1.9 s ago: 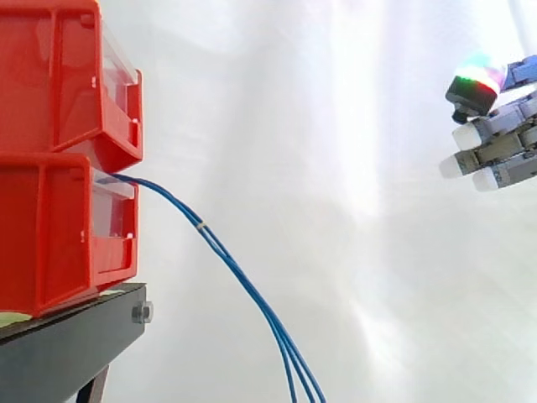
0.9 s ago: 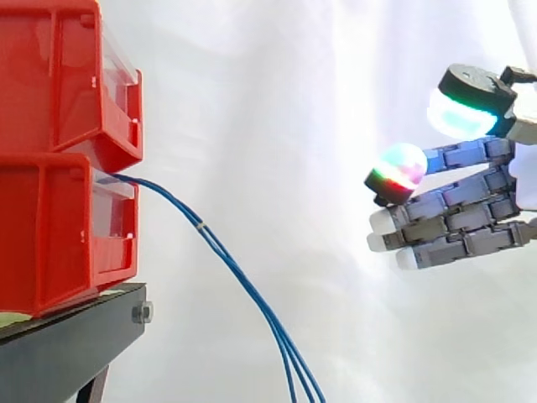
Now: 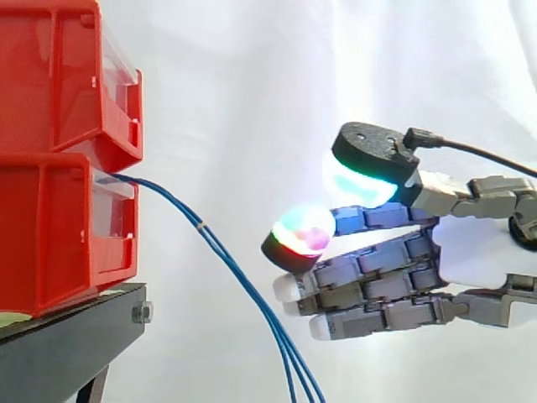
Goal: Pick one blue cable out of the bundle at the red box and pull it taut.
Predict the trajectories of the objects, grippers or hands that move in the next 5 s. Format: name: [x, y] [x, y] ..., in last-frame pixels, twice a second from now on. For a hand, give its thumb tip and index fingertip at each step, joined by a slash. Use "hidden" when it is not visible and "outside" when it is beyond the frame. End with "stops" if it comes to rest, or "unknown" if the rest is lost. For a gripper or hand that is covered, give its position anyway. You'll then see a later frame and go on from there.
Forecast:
blue cable with tape marker: [238, 270] [238, 270] [238, 270] [238, 270] [238, 270] [238, 270] [236, 270] [242, 262] [252, 249] [256, 238] [236, 248]
plain blue cable: [232, 269] [232, 269] [232, 269] [232, 269] [232, 269] [232, 267] [233, 268] [241, 263] [255, 251] [265, 238] [239, 251]
plain blue cable: [241, 273] [241, 273] [241, 273] [241, 273] [241, 273] [242, 273] [240, 272] [245, 262] [254, 248] [259, 236] [239, 246]
five-fingered robot hand: [336, 179]/[298, 231] [316, 150]/[272, 207] [291, 212]/[249, 266] [260, 201]/[222, 253] [217, 210]/[180, 261] [213, 219]/[185, 259] [210, 226]/[187, 258] [208, 213]/[186, 243] [210, 193]/[189, 225] [215, 181]/[196, 215] [215, 189]/[199, 209]

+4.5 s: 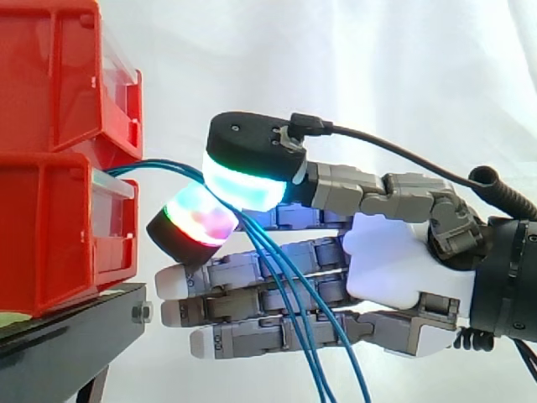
blue cable with tape marker: [255, 237] [234, 249] [223, 259] [225, 262] [225, 262] [224, 263] [224, 263] [224, 263] [224, 263] [233, 256] [247, 244]
plain blue cable: [264, 238] [237, 252] [221, 261] [222, 263] [222, 263] [222, 264] [222, 264] [221, 264] [221, 264] [234, 257] [256, 247]
plain blue cable: [259, 235] [237, 247] [226, 257] [229, 262] [228, 262] [227, 262] [227, 262] [227, 262] [227, 262] [236, 254] [249, 242]
five-fingered robot hand: [215, 180]/[196, 214] [215, 190]/[199, 209] [227, 204]/[207, 228] [244, 218]/[217, 262] [237, 237]/[212, 274] [225, 257]/[201, 292] [224, 252]/[199, 292] [223, 251]/[201, 289] [221, 253]/[202, 285] [220, 238]/[202, 267] [221, 210]/[203, 239]

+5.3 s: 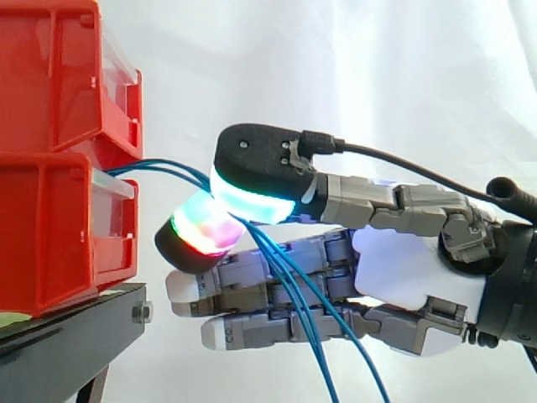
blue cable with tape marker: [256, 237] [262, 235] [269, 234] [273, 232] [267, 234] [239, 249] [214, 266] [220, 266] stops
plain blue cable: [269, 240] [274, 240] [279, 240] [282, 239] [268, 244] [232, 260] [208, 268] stops
plain blue cable: [258, 234] [264, 233] [270, 232] [275, 231] [268, 232] [242, 247] [218, 264] stops
five-fingered robot hand: [222, 193]/[203, 222] [231, 195]/[212, 224] [241, 197]/[220, 225] [249, 198]/[228, 226] [252, 212]/[227, 223] [257, 213]/[224, 221] [254, 203]/[217, 241] [240, 248]/[203, 292] [233, 280]/[196, 316] [229, 282]/[190, 318] [227, 277]/[188, 319]

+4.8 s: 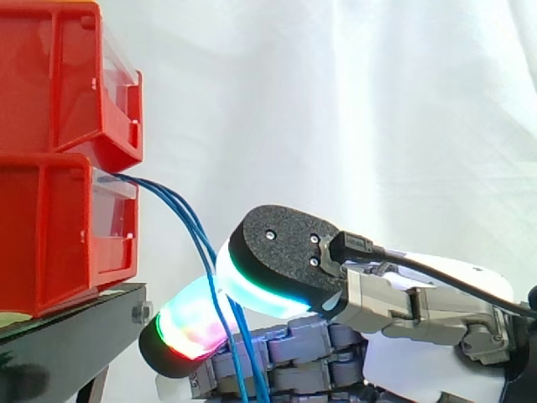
blue cable with tape marker: [220, 266] [220, 266] [219, 266] [218, 266] [226, 263] [231, 261] [227, 263] stops
plain blue cable: [208, 270] [208, 270] [206, 270] [204, 269] [212, 268] [219, 266] [216, 267] [209, 269] [211, 269] stops
plain blue cable: [222, 264] [222, 264] [221, 264] [220, 264] [228, 261] [233, 259] [230, 261] stops
five-fingered robot hand: [227, 278]/[188, 318] [227, 275]/[188, 321] [223, 278]/[184, 324] [219, 281]/[180, 328] [218, 282]/[197, 328] [219, 277]/[207, 325] [223, 265]/[192, 321] [223, 267]/[171, 326] [219, 278]/[177, 334] [218, 282]/[185, 329] [217, 286]/[192, 323]

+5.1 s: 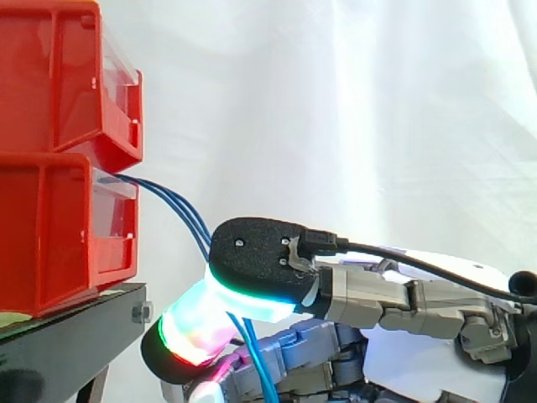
blue cable with tape marker: [224, 264] [248, 251] [268, 241] [269, 242] [269, 243] [266, 244] [261, 248] [259, 250] [266, 239] [261, 237] [260, 243]
plain blue cable: [215, 269] [229, 259] [242, 251] [246, 256] [248, 258] [242, 256] [234, 255] [233, 256] [246, 256] [244, 256] [220, 257]
plain blue cable: [227, 263] [251, 250] [270, 239] [271, 240] [271, 241] [268, 243] [264, 247] [264, 249] [272, 235] [275, 238] [276, 246]
five-fingered robot hand: [216, 287]/[194, 322] [233, 269]/[206, 288] [247, 248]/[216, 260] [249, 219]/[221, 257] [250, 203]/[223, 255] [247, 210]/[222, 259] [245, 218]/[220, 265] [244, 225]/[221, 267] [250, 212]/[223, 249] [261, 232]/[231, 257] [272, 249]/[239, 270]

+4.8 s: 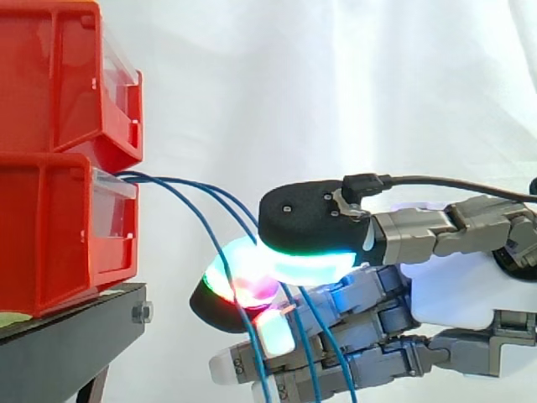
blue cable with tape marker: [257, 243] [264, 243] [265, 240] [265, 241] [265, 242] [268, 241] [267, 242] [272, 237] [284, 229] [296, 220] [299, 217]
plain blue cable: [222, 256] [215, 257] [213, 258] stops
plain blue cable: [274, 247] [279, 245] [279, 243] [280, 243] [279, 243] [283, 244] [282, 244] [288, 239] [302, 229] [316, 220] [320, 215]
five-fingered robot hand: [269, 255]/[237, 272] [277, 241]/[241, 267] [274, 193]/[242, 261] [271, 227]/[241, 260] [276, 226]/[240, 260] [276, 196]/[243, 260] [272, 216]/[245, 265] [272, 226]/[248, 259] [273, 204]/[253, 243] [275, 183]/[257, 226] [280, 179]/[259, 219]

